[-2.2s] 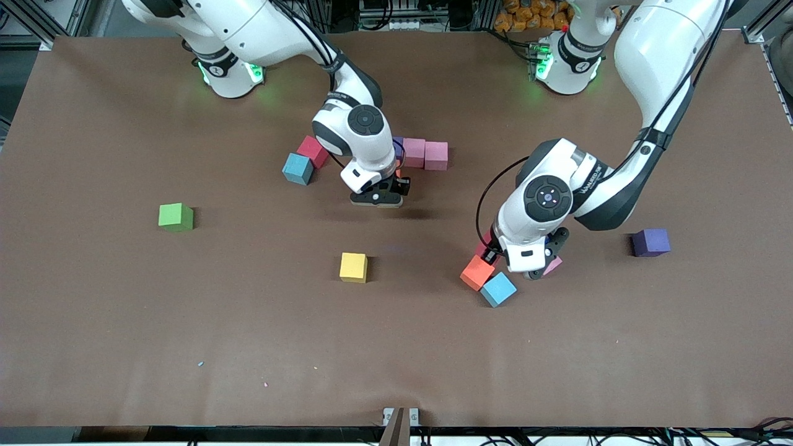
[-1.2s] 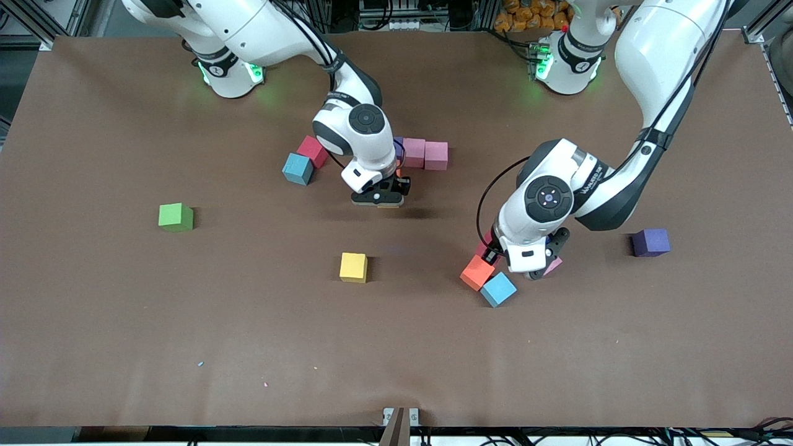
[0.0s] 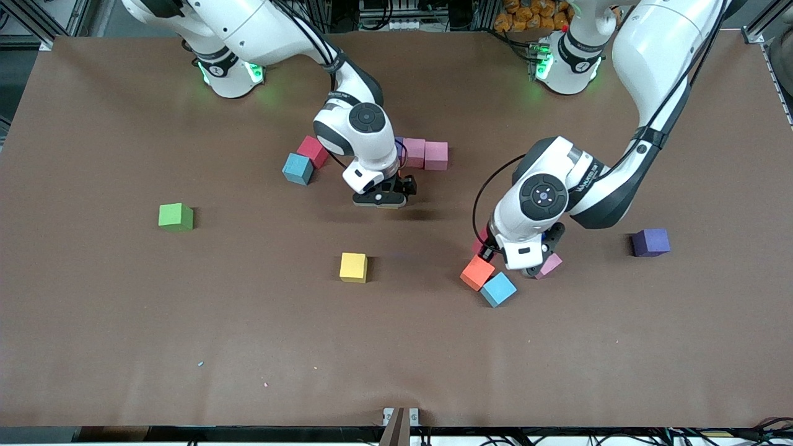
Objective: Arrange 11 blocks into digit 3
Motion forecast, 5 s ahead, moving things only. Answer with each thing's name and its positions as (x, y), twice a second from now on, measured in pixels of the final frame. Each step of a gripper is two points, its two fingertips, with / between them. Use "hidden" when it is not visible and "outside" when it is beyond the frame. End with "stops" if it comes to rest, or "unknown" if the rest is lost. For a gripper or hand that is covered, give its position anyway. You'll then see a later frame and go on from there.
red block: (487, 245) (472, 228) (459, 219) (450, 217) (442, 215) (431, 209) (423, 203) (420, 201) stops
robot's left gripper: (485, 250)/(496, 233) (468, 232)/(476, 214) (458, 225)/(463, 207) (451, 221)/(457, 203) (443, 219)/(446, 201) (431, 215)/(432, 196) (425, 209)/(425, 191) (418, 205)/(418, 187) stops
robot's right gripper: (374, 199)/(405, 200) (367, 200)/(400, 199) (346, 208)/(380, 205) (305, 223)/(341, 218) (284, 233)/(321, 229) (270, 238)/(308, 233) (266, 239)/(304, 234) stops

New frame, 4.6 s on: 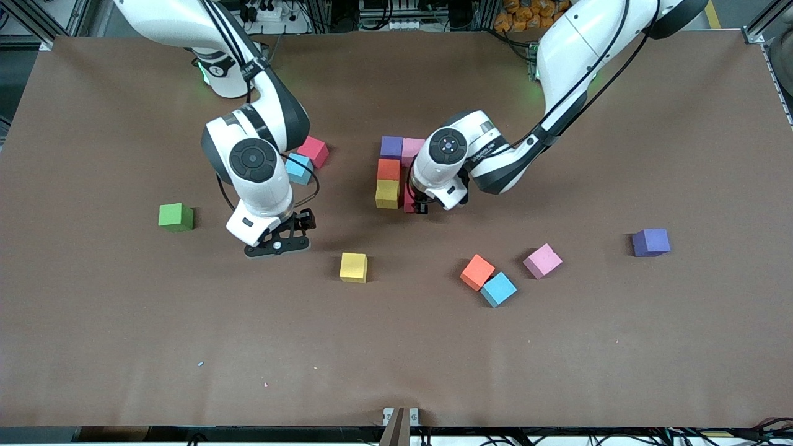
robot's left gripper: (416, 206)/(416, 189) (414, 206)/(414, 188) (411, 206)/(412, 189) (411, 205)/(411, 188) (410, 204)/(410, 188) (411, 210)/(412, 182) (409, 211)/(410, 181) (410, 210)/(412, 179) (419, 214)/(424, 182) (450, 240)/(459, 206) (479, 264)/(491, 231)
robot's right gripper: (263, 238)/(301, 233) (263, 238)/(301, 232) (263, 238)/(301, 232) (263, 238)/(301, 232) (262, 237)/(300, 232) (262, 237)/(300, 231) (262, 236)/(300, 231) (264, 236)/(301, 230) (281, 239)/(318, 234) (317, 258)/(352, 258) (325, 278)/(359, 279)

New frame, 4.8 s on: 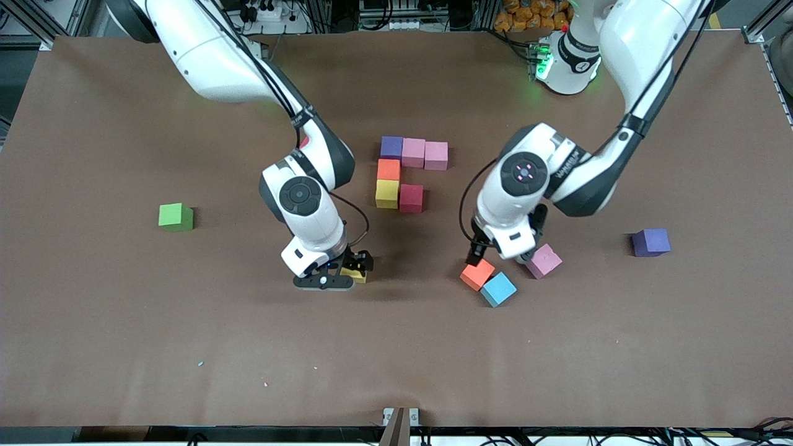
yellow block: (353, 268) (353, 268) (353, 268) (353, 268) (353, 268) (355, 264) (375, 250) (382, 235) (384, 226) (385, 221) (385, 215)
orange block: (477, 273) (477, 273) (477, 273) (477, 273) (477, 273) (477, 275) (476, 277) (473, 269) (465, 254) (460, 241) (455, 228)
robot's left gripper: (471, 256)/(482, 223) (481, 273)/(495, 241) (478, 285)/(493, 255) (474, 286)/(490, 257) (470, 286)/(486, 258) (471, 282)/(482, 264) (472, 286)/(482, 268) (469, 277)/(476, 257) (462, 257)/(467, 236) (459, 240)/(463, 219) (453, 234)/(455, 213)
robot's right gripper: (326, 273)/(361, 274) (330, 276)/(364, 277) (334, 276)/(367, 275) (337, 276)/(362, 276) (342, 277)/(359, 277) (343, 272)/(361, 272) (365, 256)/(383, 257) (369, 242)/(387, 243) (374, 231)/(391, 231) stops

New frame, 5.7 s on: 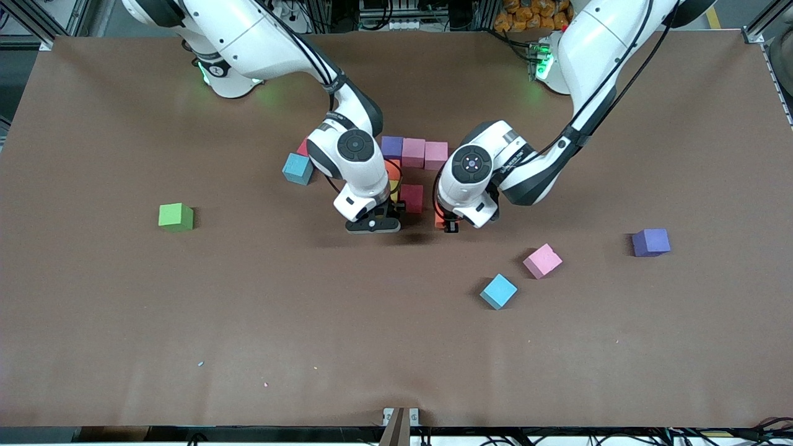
orange block: (447, 218) (444, 211) (440, 207) (438, 205) (436, 203) stops
robot's left gripper: (447, 225)/(445, 205) (442, 219)/(441, 200) (439, 216)/(438, 196) (437, 214)/(436, 195) (434, 213)/(433, 193) stops
robot's right gripper: (374, 225)/(391, 224) (374, 225)/(392, 224) (376, 223)/(394, 222) (376, 223)/(393, 222) (375, 223)/(393, 222) (375, 222)/(394, 221) (368, 221)/(400, 219) (370, 222)/(402, 220) (353, 221)/(387, 219) (313, 223)/(348, 219) (279, 210)/(314, 207)

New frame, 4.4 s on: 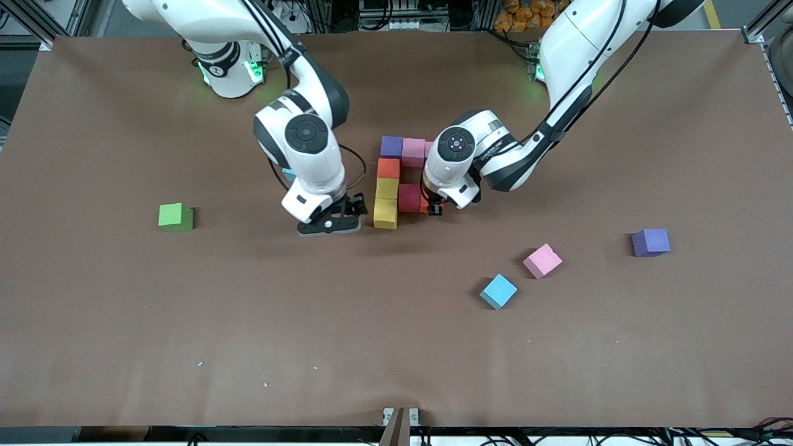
light blue block: (297, 168) (297, 168) (297, 168) (297, 168) (297, 168) (297, 168) (298, 170) (299, 171) (304, 176) (315, 186) (322, 192)
robot's left gripper: (431, 210)/(430, 191) (431, 211)/(430, 190) (431, 214)/(430, 185) (430, 214)/(430, 184) (434, 215)/(434, 184) (451, 225)/(452, 193) (477, 245)/(482, 211) (494, 261)/(502, 226) (502, 272)/(512, 237) (505, 291)/(521, 260) (499, 306)/(519, 277)
robot's right gripper: (317, 223)/(353, 219) (280, 213)/(316, 210) (264, 187)/(298, 190) (264, 175)/(294, 182) (274, 167)/(302, 176) (281, 167)/(309, 175) (285, 169)/(308, 176) (289, 172)/(309, 178) (293, 175)/(309, 179) (301, 184)/(318, 186) (317, 201)/(335, 202)

